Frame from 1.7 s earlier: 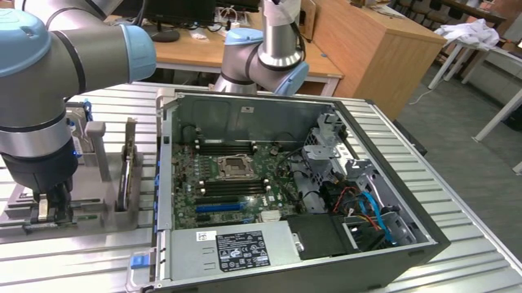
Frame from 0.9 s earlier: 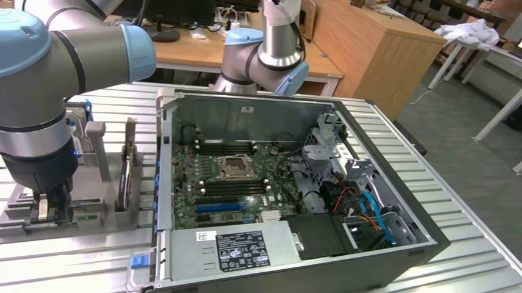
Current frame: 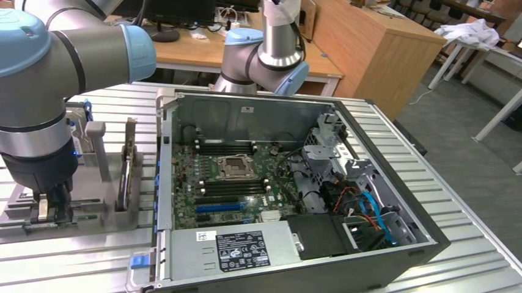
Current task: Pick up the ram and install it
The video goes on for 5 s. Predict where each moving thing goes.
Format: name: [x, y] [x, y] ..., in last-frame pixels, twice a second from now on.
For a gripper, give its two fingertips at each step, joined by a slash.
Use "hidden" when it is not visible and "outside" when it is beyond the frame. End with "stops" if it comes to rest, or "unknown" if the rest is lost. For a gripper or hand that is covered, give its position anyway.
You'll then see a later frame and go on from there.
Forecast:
green RAM stick: [47, 222] [47, 222] [47, 222] [47, 222] [47, 222] [46, 221] [44, 219] [43, 217] [42, 213] [40, 208] [38, 204]
gripper: [65, 219]/[64, 220] [65, 219]/[64, 220] [65, 219]/[64, 220] [65, 219]/[64, 220] [65, 219]/[64, 220] [65, 219]/[64, 219] [63, 215]/[63, 216] [62, 212]/[62, 213] [61, 208]/[60, 209] [59, 204]/[59, 205] [57, 199]/[57, 200]

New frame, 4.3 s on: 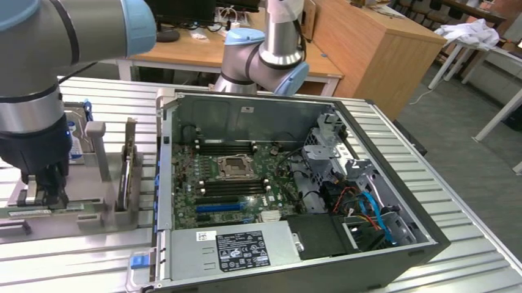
green RAM stick: [41, 210] [39, 205] [37, 201] [35, 196] [34, 192] [32, 187] [31, 182] [29, 178] [28, 173] [26, 168] [24, 164]
gripper: [60, 206]/[59, 207] [58, 201]/[57, 202] [56, 196]/[56, 197] [54, 192]/[54, 192] [53, 187]/[52, 188] [51, 183]/[51, 184] [49, 179]/[49, 180] [48, 174]/[47, 175] [46, 169]/[45, 170] [44, 164]/[44, 165] [42, 158]/[42, 159]

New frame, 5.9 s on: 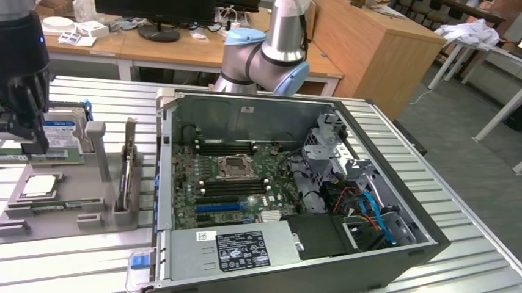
green RAM stick: [21, 155] [19, 150] [17, 144] [15, 139] [13, 133] [11, 129] [9, 125] [7, 120] stops
gripper: [38, 149]/[38, 149] [36, 143]/[36, 144] [34, 137]/[33, 138] [32, 131]/[31, 132] [30, 126]/[29, 127] [28, 122]/[27, 123] [26, 117]/[25, 118] [24, 112]/[23, 113] [23, 110]/[23, 111] [23, 110]/[23, 111] [28, 110]/[28, 111]

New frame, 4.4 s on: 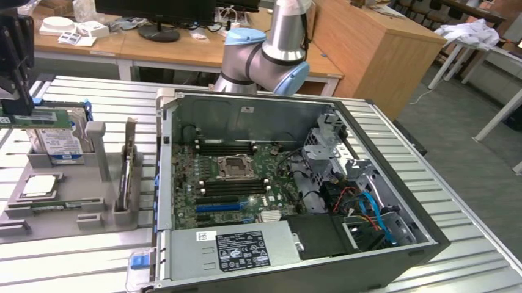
green RAM stick: [6, 118] [9, 118] [15, 118] [24, 118] [31, 118] [37, 118] [42, 118] [47, 119] [52, 119] [57, 119] [64, 119]
gripper: [23, 110]/[23, 111] [27, 110]/[26, 111] [34, 111]/[34, 111] [45, 111]/[44, 112] [54, 111]/[53, 112] [60, 112]/[60, 113] [66, 112]/[65, 113] [70, 112]/[70, 113] [76, 112]/[75, 113] [81, 113]/[80, 113] [87, 113]/[87, 113]

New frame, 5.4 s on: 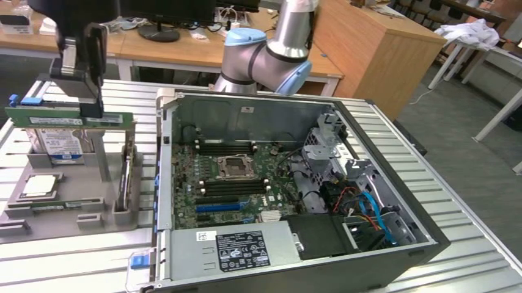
green RAM stick: [70, 119] [78, 119] [88, 120] [97, 120] [107, 120] [117, 120] [126, 121] [135, 121] [144, 121] [153, 121] [165, 122]
gripper: [93, 113]/[93, 114] [101, 113]/[101, 114] [110, 114]/[109, 114] [117, 114]/[117, 115] [128, 114]/[128, 115] [137, 115]/[137, 115] [145, 115]/[145, 116] [154, 115]/[154, 116] [162, 116]/[162, 116] [171, 116]/[171, 117] [183, 116]/[183, 117]

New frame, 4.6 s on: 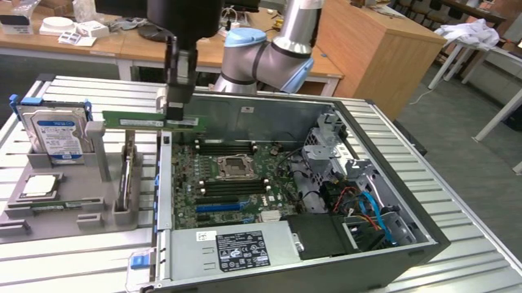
green RAM stick: [155, 121] [167, 122] [175, 122] [178, 122] [180, 123] [182, 124] [184, 124] [188, 124] [195, 124] [203, 124] [210, 125]
gripper: [173, 116]/[173, 117] [185, 117]/[185, 117] [195, 117]/[195, 118] [195, 117]/[196, 118] [198, 117]/[198, 118] [200, 117]/[200, 118] [201, 117]/[201, 118] [205, 118]/[205, 118] [212, 118]/[212, 119] [219, 118]/[219, 119] [226, 118]/[226, 119]

